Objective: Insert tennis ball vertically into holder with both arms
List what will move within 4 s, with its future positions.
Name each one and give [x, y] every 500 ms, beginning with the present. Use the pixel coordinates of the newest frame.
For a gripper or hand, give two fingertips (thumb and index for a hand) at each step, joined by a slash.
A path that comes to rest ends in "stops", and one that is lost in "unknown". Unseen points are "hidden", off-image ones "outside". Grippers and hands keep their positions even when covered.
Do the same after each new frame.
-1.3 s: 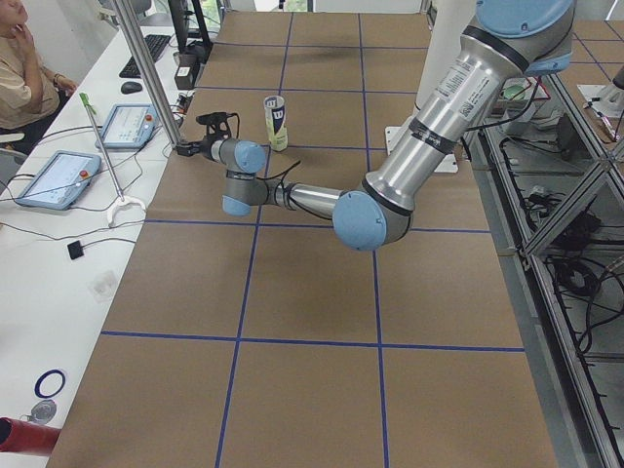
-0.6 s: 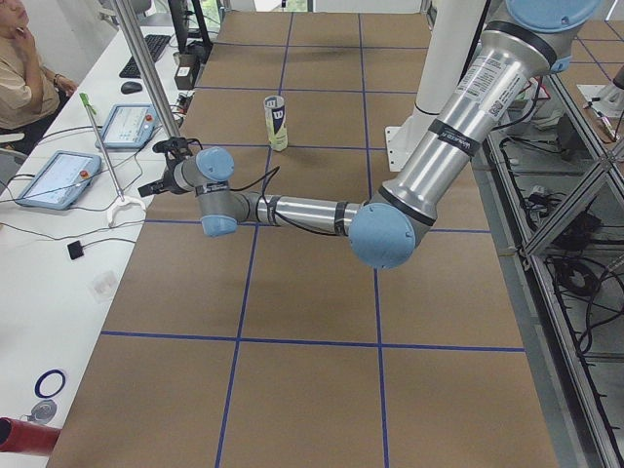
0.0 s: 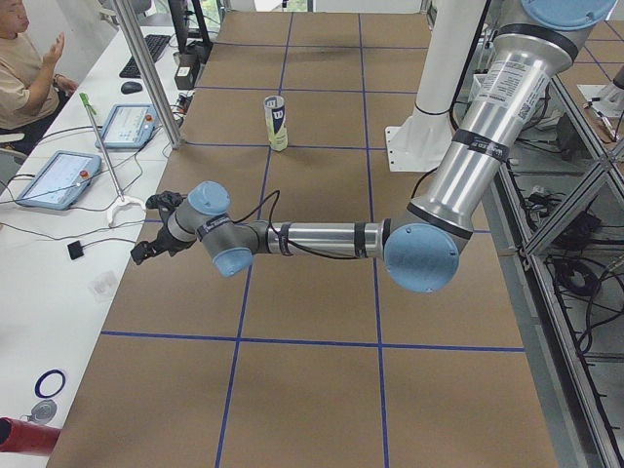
human hand on the left: [52, 42]/[61, 33] [55, 48]/[64, 46] [59, 55]/[66, 58] [63, 62]/[69, 70] [68, 70]/[73, 78] [72, 78]/[76, 87] [76, 86]/[80, 95] stops
human hand on the right: [71, 87]/[78, 89] [72, 85]/[78, 88] [72, 84]/[78, 88] [69, 80]/[75, 84] [54, 64]/[57, 64] [38, 49]/[40, 44] [23, 34]/[23, 26] stops
robot's left gripper: [140, 263]/[171, 256] [182, 311]/[210, 292] [236, 349]/[252, 318] [284, 364]/[292, 328] [285, 359]/[292, 323] stops
robot's right gripper: [286, 8]/outside [286, 8]/outside [288, 9]/outside [291, 11]/[289, 2] [298, 10]/[297, 2] [303, 9]/[302, 1] [305, 10]/[304, 2] stops

